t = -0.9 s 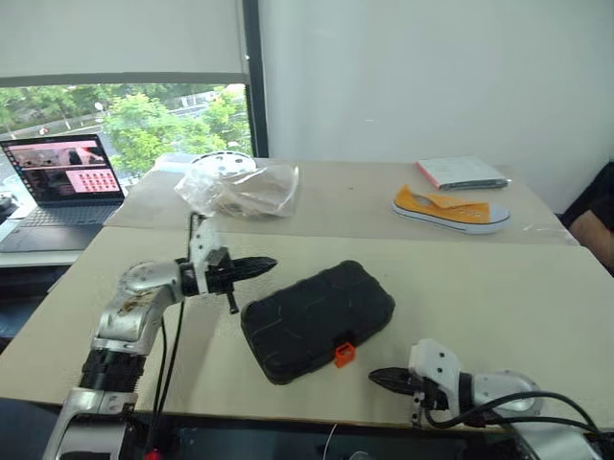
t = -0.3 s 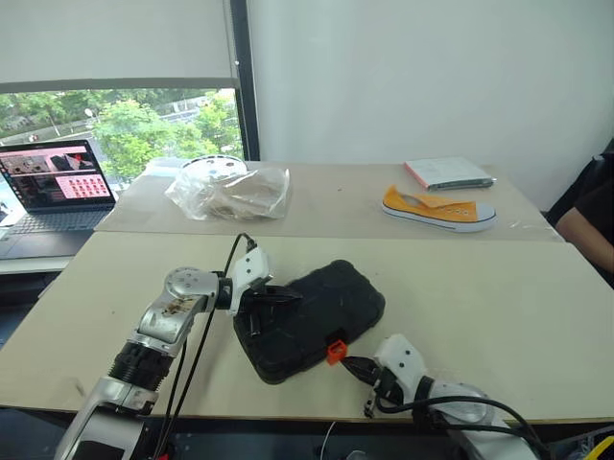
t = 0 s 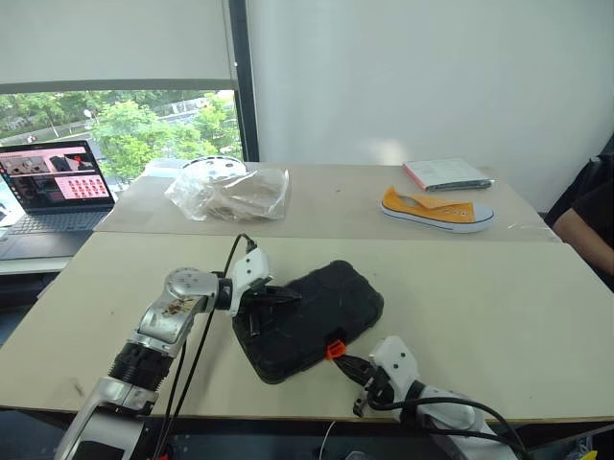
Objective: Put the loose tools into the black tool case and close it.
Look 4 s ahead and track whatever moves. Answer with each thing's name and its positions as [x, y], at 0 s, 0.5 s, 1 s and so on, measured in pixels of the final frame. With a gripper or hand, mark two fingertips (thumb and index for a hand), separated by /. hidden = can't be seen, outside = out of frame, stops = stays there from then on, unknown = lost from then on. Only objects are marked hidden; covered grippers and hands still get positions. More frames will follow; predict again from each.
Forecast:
right gripper: [332, 359]/[335, 356] [330, 353]/[333, 350] [334, 344]/[337, 341] [335, 359]/[338, 356] [328, 355]/[331, 352] [340, 348]/[343, 345] [329, 332]/[332, 329] [339, 335]/[342, 332] [338, 344]/[341, 341]
human hand on the left: outside outside outside outside outside [26, 259]/[37, 245] [41, 247]/[53, 240] [43, 250]/[54, 238] [41, 262]/[51, 245]

